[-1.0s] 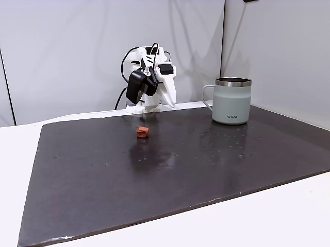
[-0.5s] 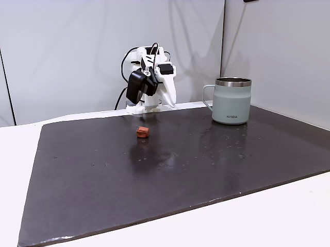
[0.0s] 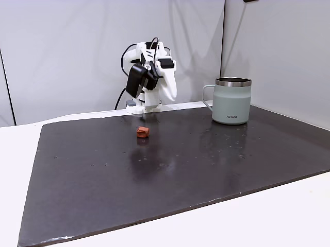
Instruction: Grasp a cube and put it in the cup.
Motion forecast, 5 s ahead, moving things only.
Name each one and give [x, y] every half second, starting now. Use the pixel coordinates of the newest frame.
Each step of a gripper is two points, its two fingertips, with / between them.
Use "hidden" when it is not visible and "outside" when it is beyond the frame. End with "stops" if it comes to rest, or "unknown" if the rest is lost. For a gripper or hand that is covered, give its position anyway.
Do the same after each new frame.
small red-orange cube: [143, 132] [143, 132] [143, 132] [143, 132] [143, 132] [143, 132] [143, 132] [143, 132] [143, 132] [145, 120] [155, 94]
gripper: [171, 104]/[171, 104] [167, 75]/[167, 75] [142, 76]/[142, 76] [136, 94]/[136, 94] [137, 101]/[135, 101] [137, 108]/[130, 111] [138, 124]/[132, 129] [138, 134]/[132, 140] [141, 137]/[138, 142] [140, 135]/[140, 137] [152, 91]/[151, 91]

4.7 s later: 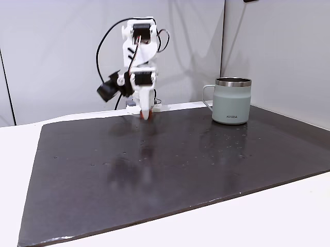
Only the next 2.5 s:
small red-orange cube: [146, 114] [161, 81] [180, 55] [213, 60] [229, 64] [231, 65]
gripper: [144, 121]/[143, 122] [155, 75]/[154, 74] [181, 58]/[182, 57] [217, 63]/[220, 62] [227, 68]/[230, 68] [227, 70]/[242, 66]

